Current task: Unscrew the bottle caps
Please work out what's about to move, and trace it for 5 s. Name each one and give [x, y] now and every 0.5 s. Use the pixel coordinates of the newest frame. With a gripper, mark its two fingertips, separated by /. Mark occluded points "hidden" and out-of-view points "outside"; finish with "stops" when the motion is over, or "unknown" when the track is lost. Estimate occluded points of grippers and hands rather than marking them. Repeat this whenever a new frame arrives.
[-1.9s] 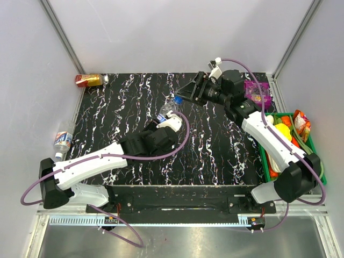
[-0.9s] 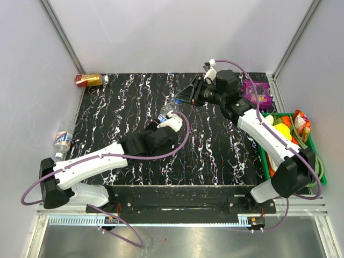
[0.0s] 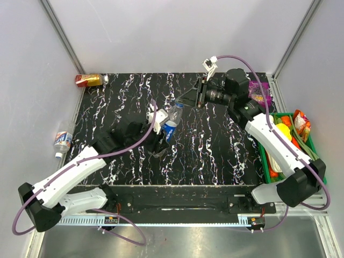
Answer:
clear Pepsi bottle with blue label: [168, 129] [171, 133] [173, 137] [175, 139] [172, 130] [165, 123] [151, 111] [160, 111] [162, 111] [162, 111] [165, 114]
blue bottle cap: [180, 103] [182, 105] [183, 106] [186, 109] [182, 102] [173, 97] [163, 92] [173, 93] [175, 94] stops
robot's left gripper: [164, 139]/[170, 145] [176, 147]/[177, 154] [179, 152]/[177, 159] [179, 152]/[178, 159] [176, 143]/[178, 149] [160, 134]/[166, 140] [142, 125]/[151, 129] [146, 123]/[155, 128] [148, 123]/[156, 128] [148, 123]/[156, 128] [155, 127]/[163, 132]
robot's right gripper: [176, 101]/[178, 100] [179, 105]/[179, 101] [181, 107]/[180, 103] [184, 105]/[188, 91] [188, 93]/[198, 85] [185, 90]/[197, 87] [181, 89]/[192, 89] [175, 87]/[183, 88] [172, 90]/[178, 90] [173, 93]/[176, 93] [176, 95]/[179, 95]

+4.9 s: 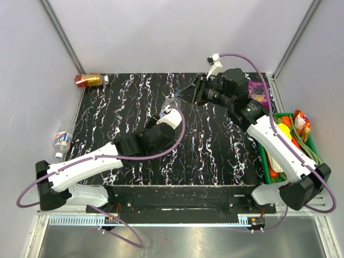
clear Pepsi bottle with blue label: [165, 113] [168, 122] [171, 129] [172, 131] [170, 129] [163, 119] [162, 114] [162, 114] [163, 114] [164, 116] [165, 118]
blue bottle cap: [178, 94] [177, 95] [177, 98] [178, 100] [178, 99] [170, 93] [172, 95] [174, 96] stops
robot's left gripper: [154, 126]/[162, 131] [164, 132]/[170, 138] [175, 142]/[176, 149] [177, 145]/[177, 153] [172, 140]/[174, 148] [161, 131]/[166, 136] [153, 128]/[160, 133] stops
robot's right gripper: [176, 95]/[179, 95] [175, 95]/[178, 94] [175, 100]/[176, 97] [175, 104]/[176, 96] [175, 100]/[182, 88] [176, 90]/[186, 82] [171, 89]/[184, 87] [172, 92]/[181, 92] [173, 94]/[179, 94] stops

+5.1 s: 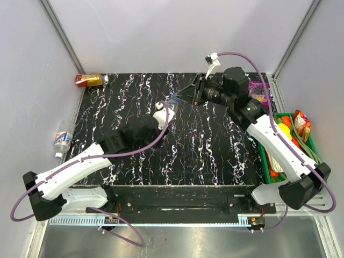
clear Pepsi bottle with blue label: [166, 119] [167, 127] [167, 135] [168, 139] [169, 141] [169, 143] [171, 133] [163, 121] [160, 119] stops
blue bottle cap: [176, 97] [175, 99] [175, 103] [177, 105] [180, 101] [184, 94] [187, 97] [190, 110] [197, 128] [199, 135] [198, 137]
robot's left gripper: [157, 130]/[164, 136] [164, 137]/[169, 144] [171, 147]/[171, 155] [174, 155]/[171, 162] [175, 157]/[171, 164] [174, 157]/[171, 165] [176, 147]/[175, 155] [165, 132]/[170, 138] [162, 131]/[167, 136] stops
robot's right gripper: [175, 95]/[177, 95] [175, 98]/[176, 97] [175, 103]/[175, 100] [177, 106]/[176, 102] [182, 99]/[182, 96] [185, 94]/[186, 91] [188, 96]/[189, 95] [190, 108]/[192, 108] [196, 127]/[199, 128] [196, 131]/[209, 135] [195, 130]/[209, 134]

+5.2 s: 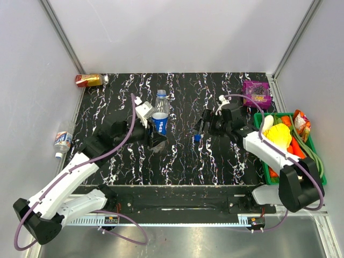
clear Pepsi bottle with blue label: [160, 120] [167, 127] [173, 133] [174, 134] [174, 134] [177, 135] [181, 135] [195, 129] [208, 123] [214, 122] [213, 126]
robot's left gripper: [162, 131]/[167, 137] [168, 137]/[172, 143] [176, 145]/[177, 151] [177, 146]/[178, 152] [177, 147]/[178, 153] [175, 141]/[178, 155] [170, 138]/[176, 152] [168, 138]/[175, 152] [165, 135]/[173, 149] stops
robot's right gripper: [194, 128]/[208, 130] [186, 112]/[195, 107] [184, 110]/[184, 103] [179, 108]/[179, 104] [178, 107]/[178, 106] [178, 110]/[178, 108] [181, 110]/[183, 108] [203, 99]/[208, 98] [215, 99]/[221, 98] [215, 105]/[221, 104] [216, 111]/[221, 110]

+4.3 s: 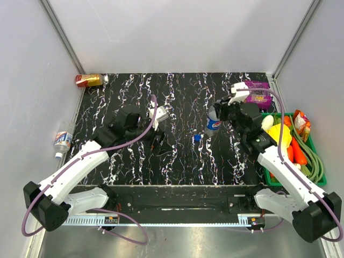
clear Pepsi bottle with blue label: [214, 120] [213, 125] [213, 129] stops
robot's left gripper: [164, 134]/[173, 148] [164, 133]/[173, 148] [163, 133]/[172, 147] [161, 131]/[172, 145] [150, 124]/[165, 134] [128, 124]/[146, 127] [102, 125]/[119, 122] [86, 125]/[102, 122] [73, 127]/[89, 127] [64, 132]/[80, 133] [61, 130]/[76, 133]
robot's right gripper: [215, 103]/[221, 101] [215, 110]/[220, 109] [212, 112]/[226, 110] [216, 97]/[235, 97] [218, 95]/[236, 96] [216, 98]/[235, 99] [213, 98]/[232, 99] [208, 99]/[226, 99] [209, 100]/[226, 101] [209, 102]/[227, 103] [208, 104]/[225, 105]

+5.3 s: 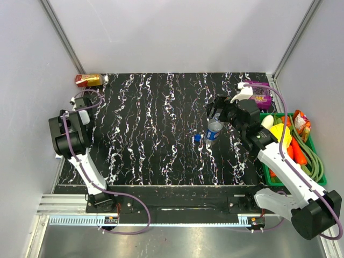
clear water bottle with white cap: [63, 139] [74, 131] [85, 123] [103, 99] [124, 66] [147, 68] [156, 69] [161, 68] [166, 68] [169, 72] [167, 83]
robot's left gripper: [56, 133]/[71, 136] [57, 135]/[70, 136] [70, 124]/[84, 124] [92, 92]/[106, 89] [117, 61]/[123, 59] [144, 62]/[145, 64] [154, 63]/[152, 65] [156, 64]/[154, 66] [155, 65]/[155, 69] [133, 67]/[149, 76] [111, 95]/[132, 104]
robot's right gripper: [207, 105]/[224, 106] [207, 105]/[224, 106] [208, 104]/[225, 106] [206, 98]/[223, 97] [188, 96]/[200, 89] [171, 98]/[179, 91] [170, 98]/[176, 90] [172, 98]/[173, 96] [174, 97]/[176, 94] [180, 96]/[182, 94] [177, 105]/[180, 104]

